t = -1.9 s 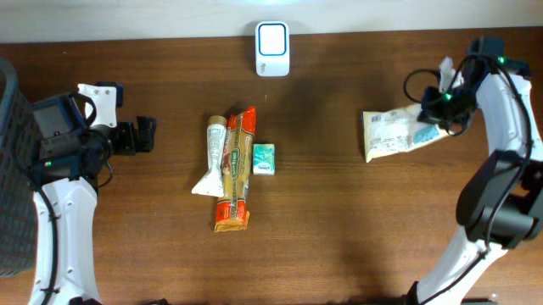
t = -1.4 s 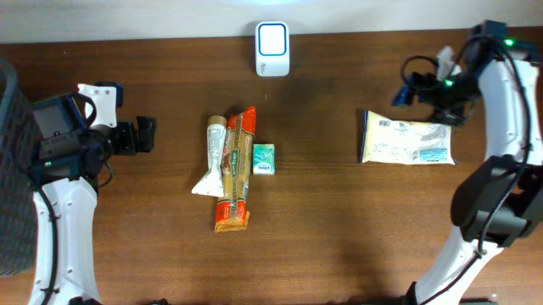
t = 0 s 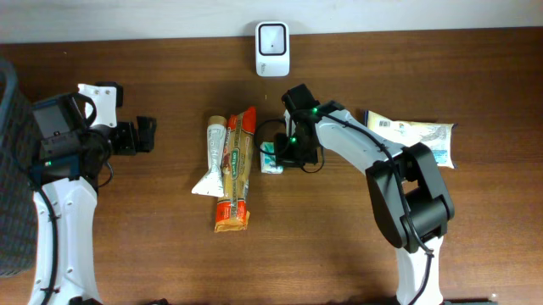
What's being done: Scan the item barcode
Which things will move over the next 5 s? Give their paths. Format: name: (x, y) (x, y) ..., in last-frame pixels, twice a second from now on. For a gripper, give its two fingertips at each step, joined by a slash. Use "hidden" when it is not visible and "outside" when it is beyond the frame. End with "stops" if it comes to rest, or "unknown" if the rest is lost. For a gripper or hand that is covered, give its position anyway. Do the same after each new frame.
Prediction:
small teal tissue pack: (271, 158) (282, 154) (291, 153) (295, 178) (310, 185) (307, 183) (298, 170) (296, 151) (298, 129) (299, 107) (300, 59)
robot's right gripper: (279, 164)/(282, 164) (298, 151)/(299, 150) (296, 120)/(297, 120) (284, 172)/(284, 172) (309, 145)/(347, 145) (315, 184)/(324, 185) (297, 141)/(306, 141) (283, 170)/(299, 172) (289, 165)/(289, 165) (303, 106)/(303, 106) (297, 116)/(297, 116)

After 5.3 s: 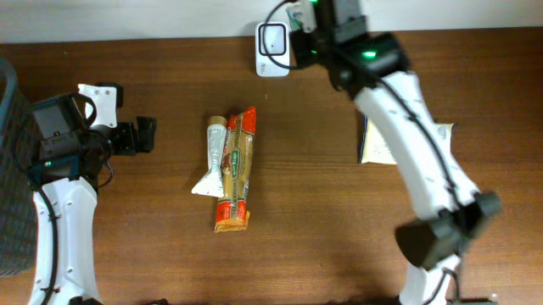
pale yellow pouch: (407, 141) (407, 141) (407, 141) (407, 141) (412, 139) (427, 133) (432, 129) stops
small teal tissue pack: (300, 18) (285, 36) (282, 36) (278, 30) hidden (377, 149) stops
orange spaghetti packet: (236, 169) (236, 169) (236, 169) (236, 169) (236, 169) (236, 169) (236, 169) (236, 169) (236, 169) (260, 176) (265, 174)
white tube with gold cap: (213, 158) (213, 158) (213, 158) (213, 158) (213, 158) (213, 158) (213, 158) (213, 158) (213, 158) (226, 158) (227, 158)
robot's right gripper: (303, 28)/(303, 28) (286, 34)/(287, 34) (282, 37)/(283, 36) (283, 28)/(284, 26) (333, 82)/(333, 82) (377, 153)/(378, 153) (357, 127)/(393, 129) (246, 165)/(273, 166) (235, 172)/(243, 171) (257, 155)/(257, 155) (241, 209)/(251, 202)

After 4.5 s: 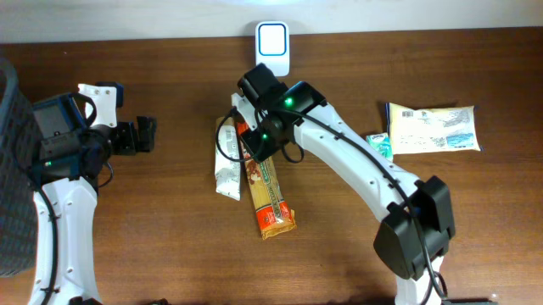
orange spaghetti packet: (262, 176) (266, 174) (293, 142) (304, 129) (303, 133) (307, 145) (330, 143) (318, 136) (283, 137) (265, 155) (277, 155)
robot's right gripper: (255, 151)/(255, 151) (239, 215)/(252, 207) (305, 160)/(327, 160) (263, 111)/(296, 121) (261, 118)/(290, 133) (274, 164)/(282, 164) (314, 153)/(341, 148) (286, 162)/(318, 179) (277, 175)/(280, 175) (282, 191)/(304, 196) (270, 174)/(295, 170)

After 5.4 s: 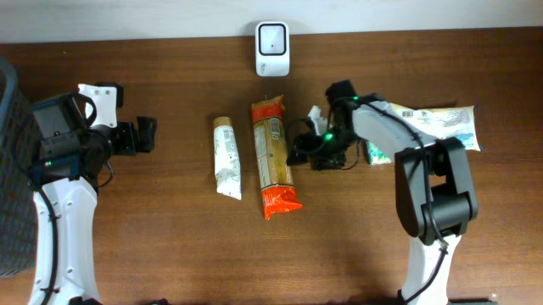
orange spaghetti packet: (274, 158) (274, 157) (292, 155) (280, 163) (278, 164) (277, 164) (283, 144) (300, 94) (309, 62) (306, 55) (302, 47)
robot's right gripper: (287, 165)/(311, 168) (272, 170)/(274, 171) (282, 172)/(294, 164) (273, 172)/(304, 152) (283, 190)/(291, 186) (280, 187)/(282, 186) (280, 157)/(283, 156) (291, 137)/(292, 136) (310, 49)/(313, 48) (321, 52)/(323, 50) (323, 60)/(324, 58)

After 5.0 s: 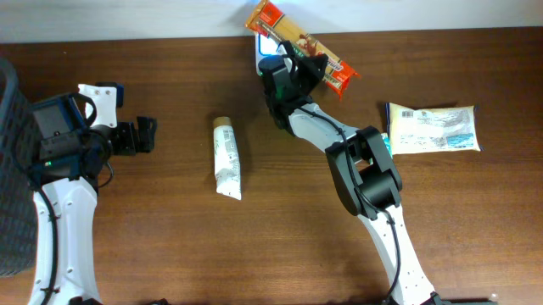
pale yellow pouch: (433, 129) (433, 129) (433, 129) (433, 129) (446, 119) stops
small teal tissue pack: (379, 148) (379, 148) (379, 148) hidden (418, 160) stops
orange spaghetti packet: (302, 47) (282, 59) (287, 83) (349, 134) (383, 148) (388, 148) stops
white tube with gold cap: (227, 158) (227, 158) (227, 158) (227, 158) (227, 158) (227, 158) (236, 160) (249, 163) (261, 166) (266, 166) (257, 169)
robot's right gripper: (323, 60)/(324, 58) (318, 26)/(319, 25) (290, 117)/(292, 115) (356, 166)/(358, 166) (359, 152)/(392, 156) (241, 160)/(255, 157) (225, 172)/(226, 172) (290, 154)/(290, 154) (256, 183)/(269, 169) (260, 170)/(286, 154) (262, 177)/(262, 176)

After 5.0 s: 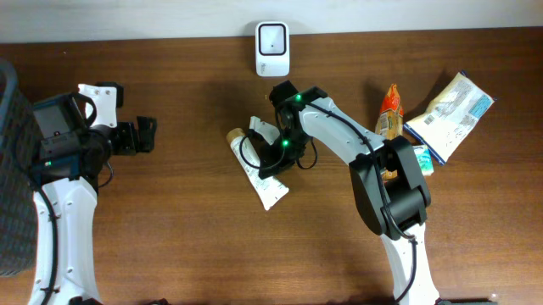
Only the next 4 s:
white tube with gold cap: (257, 169) (258, 169) (286, 114) (304, 89) (290, 51) (290, 40) (297, 48) (319, 85) (352, 139)
robot's right gripper: (262, 177)/(262, 176) (258, 174)/(259, 174) (285, 124)/(286, 124) (307, 103)/(307, 103) (294, 40)/(294, 40) (303, 49)/(303, 49) (301, 61)/(301, 61) (349, 145)/(350, 145) (359, 141)/(385, 139)

